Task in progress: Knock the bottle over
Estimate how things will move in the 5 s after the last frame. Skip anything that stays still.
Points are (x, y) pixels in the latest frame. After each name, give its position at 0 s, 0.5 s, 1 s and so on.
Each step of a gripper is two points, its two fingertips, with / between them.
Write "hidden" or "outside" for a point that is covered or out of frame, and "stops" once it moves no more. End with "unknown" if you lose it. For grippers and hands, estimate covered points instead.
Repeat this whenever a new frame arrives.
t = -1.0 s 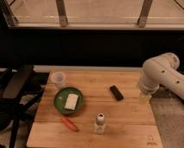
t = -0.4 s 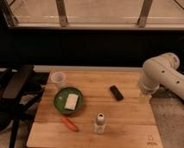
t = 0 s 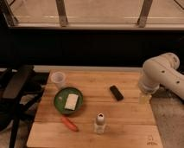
robot's right gripper: (141, 105)/(137, 88) (141, 105)/(137, 88) (141, 104)/(137, 89) (139, 107)/(135, 95) (137, 109)/(137, 107) (136, 114)/(135, 112) (134, 118)/(134, 117) (132, 122)/(132, 120) (127, 123)/(126, 122) (122, 127)/(119, 121) (116, 127)/(112, 120)

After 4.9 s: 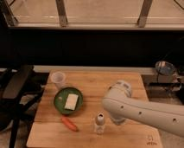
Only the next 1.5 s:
robot's right gripper: (118, 127)/(115, 120) (113, 127)/(109, 119) (108, 124)/(104, 117) (105, 121)/(101, 114)

